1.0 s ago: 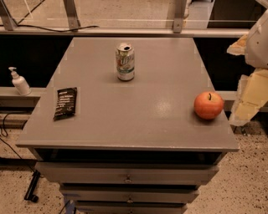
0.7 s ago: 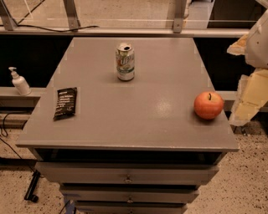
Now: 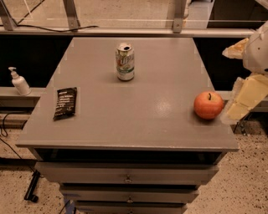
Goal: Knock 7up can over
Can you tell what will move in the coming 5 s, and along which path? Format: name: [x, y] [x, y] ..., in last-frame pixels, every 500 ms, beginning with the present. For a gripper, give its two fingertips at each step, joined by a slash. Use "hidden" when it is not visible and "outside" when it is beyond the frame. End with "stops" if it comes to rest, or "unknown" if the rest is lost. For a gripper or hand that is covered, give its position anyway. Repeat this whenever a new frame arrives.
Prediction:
robot gripper with yellow fingers: [224, 53]/[225, 121] [201, 46]/[199, 107] [187, 41]/[184, 99] [176, 40]/[173, 95] [168, 39]/[161, 89] [159, 39]/[150, 84] [149, 39]/[140, 81] [138, 40]/[130, 79] [134, 38]/[128, 76] [131, 40]/[130, 78] [129, 41]/[133, 81]

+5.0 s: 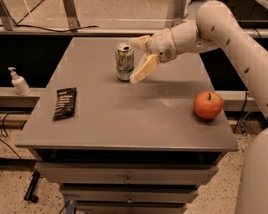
white and green 7up can: [125, 62] [126, 62] [126, 62] [126, 62] [126, 62] [126, 62] [126, 62] [126, 62] [124, 63] [121, 76] [114, 90]
robot gripper with yellow fingers: [129, 41]/[133, 81] [130, 36]/[141, 79] [133, 33]/[146, 78] [138, 31]/[147, 75] [141, 29]/[140, 73] [131, 35]/[129, 76] [125, 39]/[121, 79] [124, 39]/[124, 80] [121, 41]/[131, 83] [123, 47]/[141, 88] [126, 51]/[149, 93]

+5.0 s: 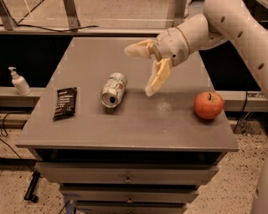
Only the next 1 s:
white and green 7up can: [114, 90] [110, 93] [108, 93]
robot gripper with yellow fingers: [126, 51]/[149, 93] [138, 46]/[157, 91] [162, 38]/[172, 84]

